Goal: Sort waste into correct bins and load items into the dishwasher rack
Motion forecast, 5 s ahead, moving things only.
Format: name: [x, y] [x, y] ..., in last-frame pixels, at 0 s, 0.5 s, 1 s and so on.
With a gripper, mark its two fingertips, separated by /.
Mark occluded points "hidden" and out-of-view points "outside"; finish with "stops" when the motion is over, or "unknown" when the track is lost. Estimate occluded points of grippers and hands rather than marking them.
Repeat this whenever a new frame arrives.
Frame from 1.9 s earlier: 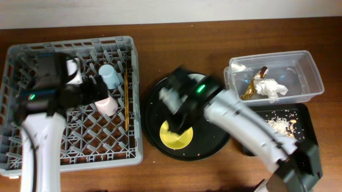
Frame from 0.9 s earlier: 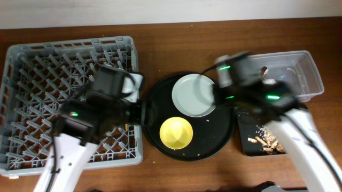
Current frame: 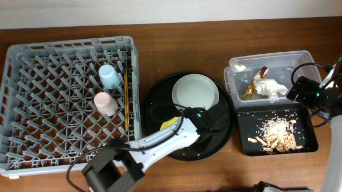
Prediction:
yellow bowl: [176, 133] [172, 127] [126, 107] [129, 113] [125, 115] [123, 118] [120, 124] [120, 125] [118, 125] [109, 127] [108, 128]
robot's left gripper: [187, 138]/[198, 144] [187, 140]/[187, 140] [137, 109]/[137, 109] [128, 108]/[128, 108] [125, 111]/[125, 111] [117, 114]/[117, 114] [83, 118]/[84, 105] [118, 103]/[126, 104] [128, 124]/[128, 124] [101, 115]/[105, 114] [107, 126]/[112, 125]

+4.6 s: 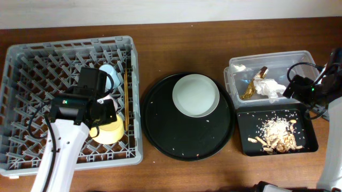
pale grey plate: [196, 95] [196, 95] [196, 95] [196, 95] [194, 95] [190, 94] [168, 67] [125, 52] [125, 58] [128, 62] [129, 62]
robot's left gripper: [99, 117]/[105, 116] [111, 124]/[116, 123] [127, 87]/[141, 86] [190, 88]/[203, 92] [212, 102]/[222, 107] [213, 106]/[213, 106] [189, 59]/[189, 59] [131, 42]/[131, 42] [126, 48]/[126, 48] [115, 51]/[119, 43] [146, 47]/[146, 47]

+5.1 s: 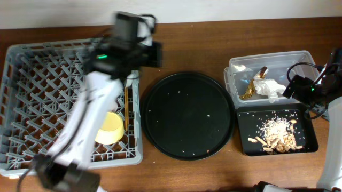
robot's left gripper: [158, 50]/[158, 50] [128, 59]/[128, 59] [94, 36]/[104, 33] [97, 45]/[129, 40] [81, 55]/[114, 47] [80, 55]/[113, 48] [80, 55]/[113, 48] [80, 55]/[113, 48] [80, 55]/[113, 48] [80, 55]/[113, 48] [33, 72]/[75, 58]
robot's right gripper: [288, 93]/[315, 109] [288, 93]/[315, 109] [288, 93]/[315, 109] [288, 93]/[315, 109] [288, 93]/[315, 109] [252, 82]/[287, 83] [277, 110]/[316, 111] [247, 111]/[275, 111] [242, 116]/[268, 115] stops

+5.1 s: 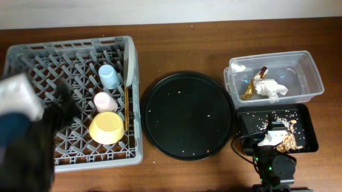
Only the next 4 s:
robot's left gripper: [21, 96]/[64, 80] [60, 143]/[90, 130] [65, 116]/[94, 113] [85, 125]/[110, 119] [84, 123]/[112, 120] stops

